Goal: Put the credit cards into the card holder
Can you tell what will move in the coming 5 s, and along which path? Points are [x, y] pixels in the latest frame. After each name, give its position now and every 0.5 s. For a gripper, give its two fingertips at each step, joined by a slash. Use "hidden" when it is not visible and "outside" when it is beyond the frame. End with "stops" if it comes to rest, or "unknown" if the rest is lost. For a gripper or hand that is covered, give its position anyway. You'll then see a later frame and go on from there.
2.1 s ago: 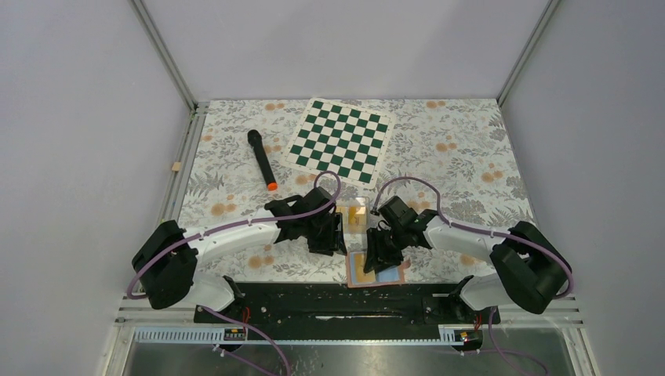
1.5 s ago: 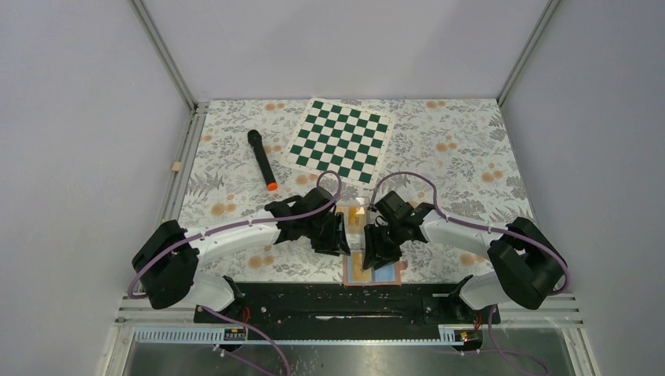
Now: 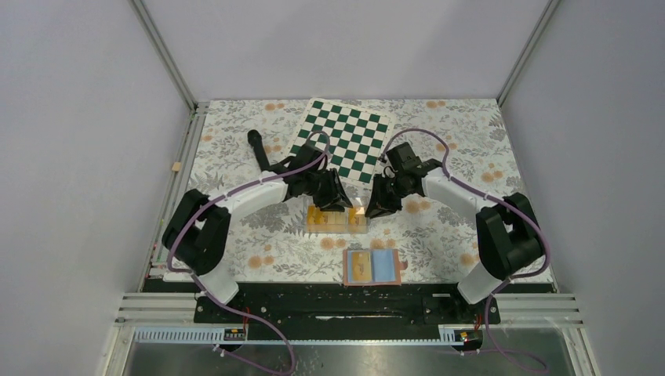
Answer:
robot's left gripper: [344, 209]/[351, 205] [345, 217]/[352, 215] [346, 218]/[356, 216] [351, 219]/[355, 219] [363, 210]/[365, 210] [347, 224]/[352, 223] [344, 223]/[354, 222] [348, 224]/[360, 223] [345, 226]/[362, 224] [348, 226]/[356, 225] [350, 226]/[351, 225]

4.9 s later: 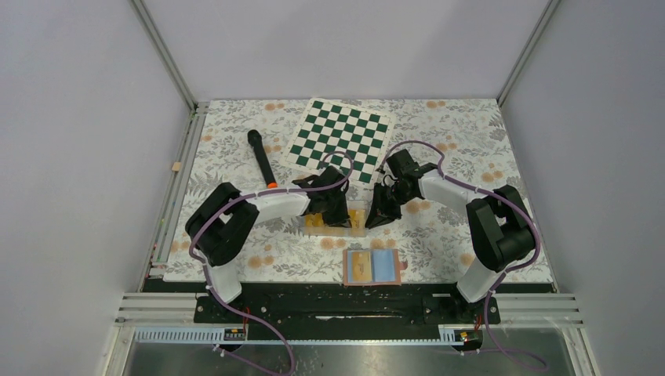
robot's left gripper: [350, 226]/[352, 225] [361, 217]/[362, 217] [359, 219]/[366, 218] [336, 223]/[346, 221] [350, 222]/[358, 221] [344, 222]/[357, 221] [339, 223]/[353, 222] [348, 226]/[361, 226] [350, 226]/[350, 226] [362, 227]/[362, 227] [346, 230]/[355, 230]

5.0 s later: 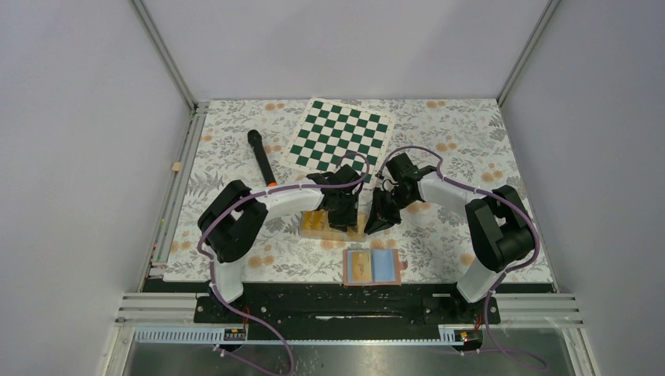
robot's left gripper: [347, 230]/[356, 230] [353, 230]/[354, 230] [351, 223]/[359, 223] [349, 224]/[356, 224] [353, 225]/[354, 225] [357, 224]/[358, 224] [367, 224]/[369, 224] [367, 225]/[368, 224] [358, 224]/[361, 224] [358, 230]/[361, 229] [353, 220]/[354, 220]

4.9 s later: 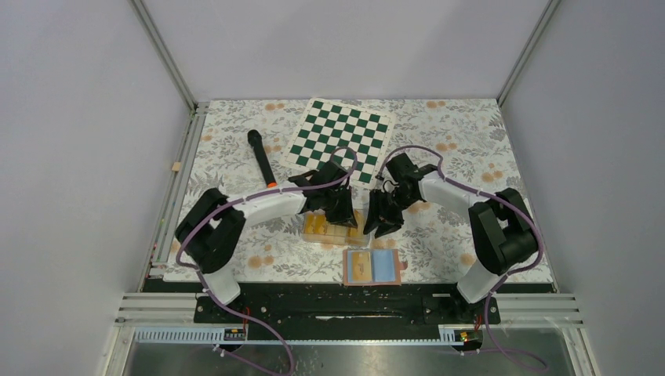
pink card holder with blue sleeves: [372, 267] [372, 267] [372, 267] [372, 267] [371, 266] [367, 266] [363, 265] stops
gold credit card: [353, 223] [343, 210] [338, 229] [353, 252] [361, 262] [362, 263] [360, 260] [359, 258] [360, 260] stops
robot's left gripper: [355, 225]/[356, 225] [334, 200]/[334, 200] [336, 232]/[337, 232] [357, 257]/[358, 256] [359, 264]/[360, 264] [357, 260]/[358, 259] [354, 257]/[354, 256] [358, 256]/[358, 256] [360, 258]/[361, 258] stops
robot's right gripper: [364, 233]/[374, 236] [360, 211]/[376, 214] [370, 233]/[386, 238] [390, 260]/[408, 268] [391, 263]/[403, 268] [383, 273]/[387, 275] stops

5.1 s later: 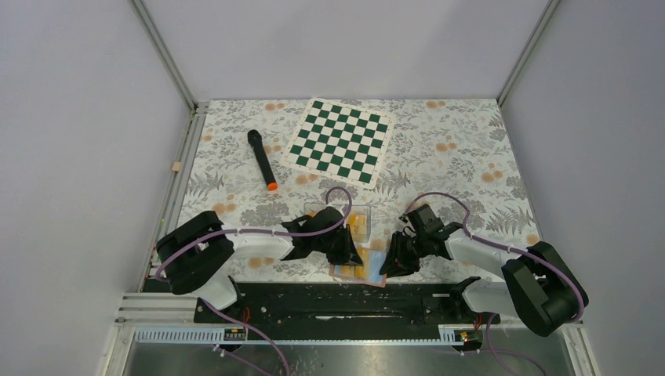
gold credit card: [362, 264] [368, 264] [367, 263] [369, 264] [372, 265] stops
robot's left gripper: [362, 263]/[362, 263] [368, 263]/[369, 263] [364, 263]/[366, 263] [363, 264]/[370, 264] [368, 264]/[379, 265] [376, 263]/[386, 262] [366, 263]/[388, 261] [341, 260]/[367, 261] [335, 256]/[346, 254] [340, 255]/[352, 252] [345, 258]/[358, 256]
robot's right gripper: [380, 272]/[385, 275] [382, 270]/[392, 275] [384, 264]/[398, 270] [386, 263]/[397, 268] [387, 264]/[397, 268] [386, 266]/[394, 270] [385, 266]/[393, 270] [386, 262]/[393, 264] [383, 262]/[383, 262] [367, 263]/[367, 263] [363, 267]/[363, 267]

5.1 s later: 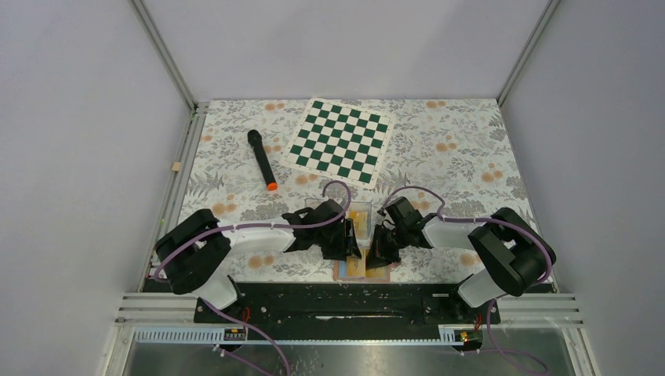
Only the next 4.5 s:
robot's left gripper: [347, 258]/[360, 256] [347, 258]/[357, 256] [362, 258]/[372, 256] [376, 260]/[386, 259] [394, 259]/[403, 258] [384, 229]/[397, 228] [331, 214]/[344, 210] [342, 222]/[354, 221] [349, 224]/[362, 223] [354, 226]/[362, 225]
robot's right gripper: [363, 267]/[363, 267] [364, 267]/[364, 267] [365, 269]/[365, 269] [371, 268]/[371, 268] [395, 262]/[395, 262] [390, 235]/[390, 235] [366, 221]/[370, 222] [366, 225]/[378, 226] [368, 229]/[372, 229] [369, 231]/[371, 232]

